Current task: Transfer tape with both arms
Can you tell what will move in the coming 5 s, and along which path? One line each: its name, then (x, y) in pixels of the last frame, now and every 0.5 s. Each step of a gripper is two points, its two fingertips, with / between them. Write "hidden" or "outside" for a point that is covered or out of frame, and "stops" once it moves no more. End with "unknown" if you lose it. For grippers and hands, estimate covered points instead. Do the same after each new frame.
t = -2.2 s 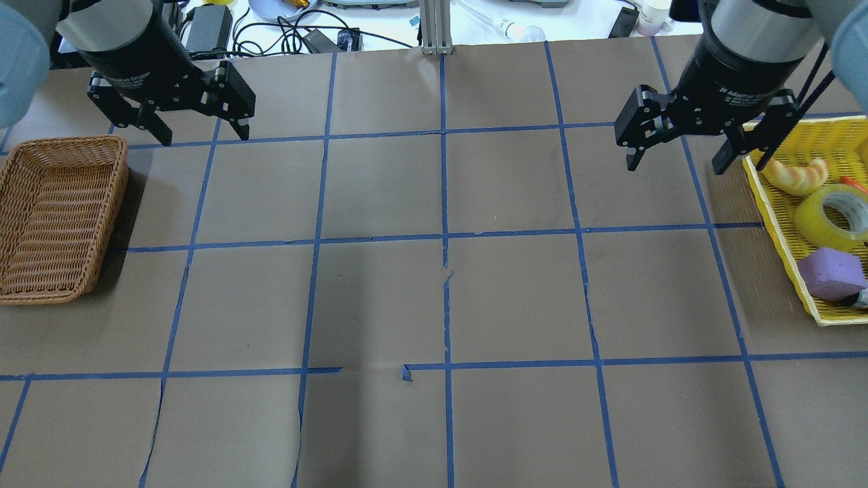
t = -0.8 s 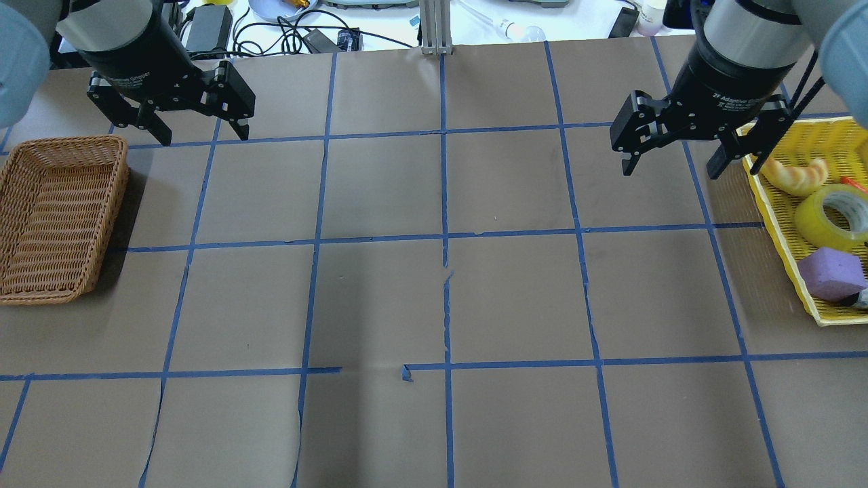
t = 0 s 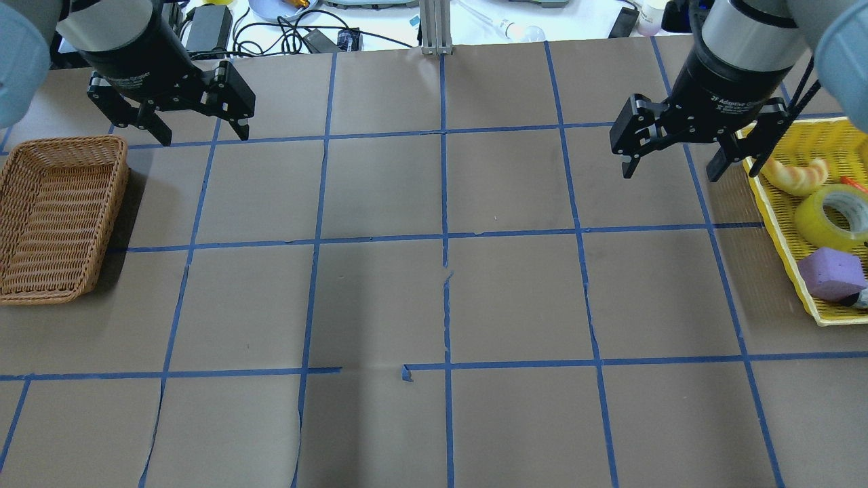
yellow tape roll: (833, 217) (833, 217) (833, 217) (833, 217) (833, 217) (833, 217) (833, 217) (817, 200) (799, 182) (782, 163) (620, 177)
robot's right gripper: (629, 173)/(707, 176) (632, 175)/(711, 178) (683, 153)/(760, 160) (784, 150)/(850, 152) (807, 175)/(864, 177) (799, 200)/(855, 200) (791, 217)/(843, 219) (804, 222)/(823, 222) (830, 199)/(843, 199) (761, 154)/(775, 155) (576, 165)/(589, 168)

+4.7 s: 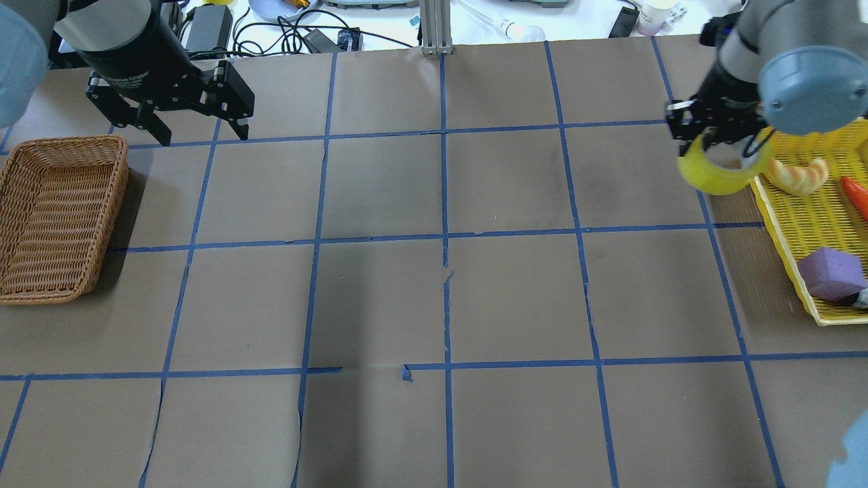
yellow tape roll: (722, 160) (567, 192) (485, 232) (457, 252) (452, 256) (446, 261) (445, 262) (445, 262) (445, 262) (451, 263) (436, 248)
robot's left gripper: (173, 141)/(243, 135) (171, 140)/(242, 134) (171, 140)/(242, 134) (171, 140)/(242, 134) (171, 141)/(242, 134) (173, 142)/(243, 135) (239, 157)/(304, 152) (349, 216)/(404, 213) (389, 250)/(438, 249) (404, 258)/(447, 257) (424, 258)/(435, 259)
robot's right gripper: (683, 152)/(697, 153) (527, 177)/(539, 181) (453, 222)/(463, 226) (428, 238)/(437, 243) (421, 245)/(431, 251) (425, 194)/(466, 215) (545, 132)/(601, 155) (620, 140)/(692, 148) (625, 175)/(699, 179) (622, 185)/(696, 184) (615, 189)/(688, 186)

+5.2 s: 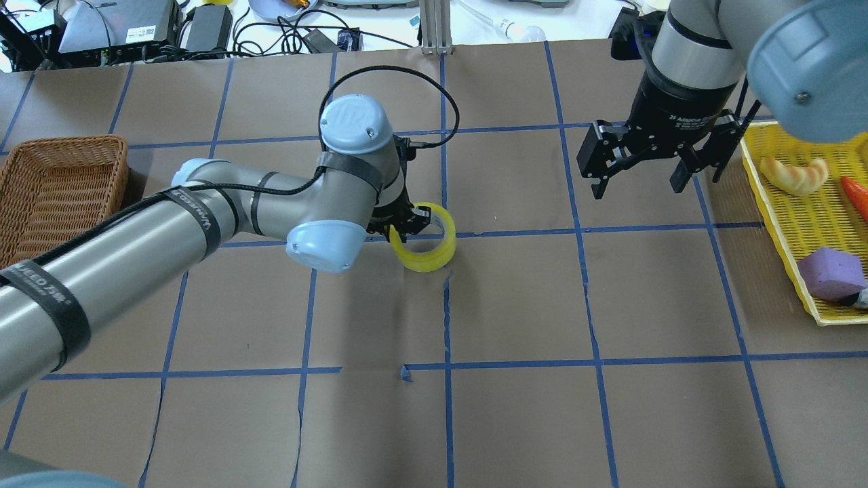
yellow tape roll: (423, 237) (302, 176) (151, 165) (54, 186) (56, 208) (65, 217) stops
robot's left gripper: (395, 238)/(406, 238) (273, 170)/(285, 170) (120, 161)/(131, 162) (23, 178)/(32, 181) (30, 198)/(38, 202) (29, 192)/(53, 202) (37, 147)/(78, 156) (137, 118)/(194, 115) (225, 144)/(290, 136) (204, 142)/(273, 139) (205, 141)/(275, 137)
robot's right gripper: (600, 193)/(673, 188) (597, 173)/(668, 166) (603, 162)/(675, 156) (606, 161)/(678, 155) (614, 163)/(686, 155) (620, 163)/(694, 155) (619, 160)/(692, 152) (613, 160)/(685, 153) stops

